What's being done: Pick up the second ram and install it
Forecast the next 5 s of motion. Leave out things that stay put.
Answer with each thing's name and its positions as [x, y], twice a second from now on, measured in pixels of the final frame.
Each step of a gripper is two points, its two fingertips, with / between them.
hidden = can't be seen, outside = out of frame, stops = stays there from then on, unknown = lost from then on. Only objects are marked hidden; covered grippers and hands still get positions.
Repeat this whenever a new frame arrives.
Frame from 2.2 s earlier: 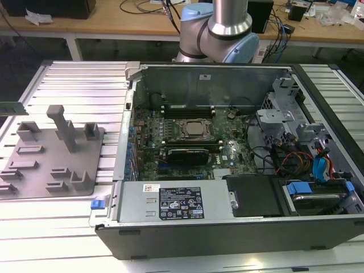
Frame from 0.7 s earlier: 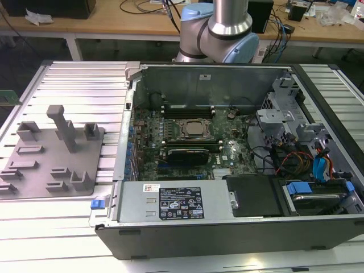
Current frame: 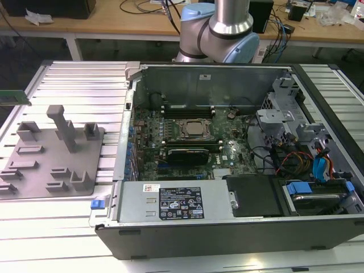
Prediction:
green RAM stick: [13, 98] [16, 98] [19, 98] [23, 98] [38, 98] [53, 98] [69, 98] [84, 98] [98, 98] [114, 99] [130, 99]
gripper: outside outside outside [7, 107]/[7, 107] [27, 107]/[27, 107] [47, 107]/[47, 107] [64, 107]/[64, 107] [78, 107]/[78, 107] [93, 107]/[93, 107] [107, 107]/[107, 107] [122, 107]/[122, 107]

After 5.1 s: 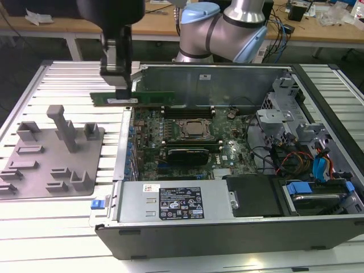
green RAM stick: [133, 99] [148, 99] [162, 99] [174, 99] [184, 99] [188, 100] [188, 103] [188, 106] [189, 108] stops
gripper: [125, 107]/[125, 107] [140, 106]/[140, 106] [157, 106]/[157, 106] [172, 106]/[172, 106] [180, 106]/[180, 106] [179, 104]/[179, 104] [180, 109]/[180, 109] [180, 112]/[180, 112] [181, 115]/[181, 115] stops

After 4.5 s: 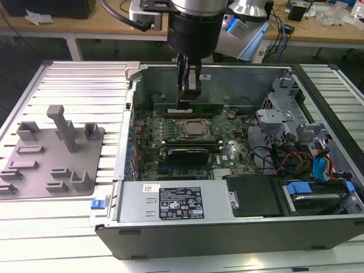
green RAM stick: [189, 110] [189, 111] [188, 113] [188, 114] [189, 113] [189, 113] [189, 113] [189, 114] [189, 115] [189, 116] [189, 118]
gripper: [181, 115]/[181, 115] [180, 115]/[180, 115] [180, 118]/[180, 118] [181, 120]/[181, 120] [181, 119]/[181, 119] [182, 118]/[182, 118] [182, 119]/[182, 119] [182, 119]/[182, 119] [181, 120]/[181, 120] [181, 122]/[181, 122] [181, 124]/[181, 124]

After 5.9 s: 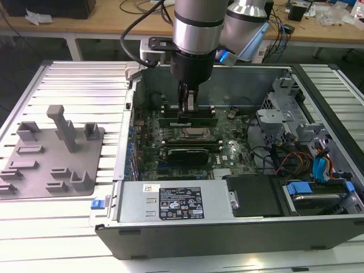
green RAM stick: [188, 123] [188, 125] [188, 127] [188, 129] [189, 131] [190, 133] [191, 135] [192, 136] stops
gripper: [181, 129]/[181, 129] [181, 130]/[181, 130] [181, 132]/[181, 132] [180, 135]/[180, 135] [180, 137]/[180, 137] [182, 139]/[182, 139] [184, 140]/[184, 140] [185, 142]/[185, 142] stops

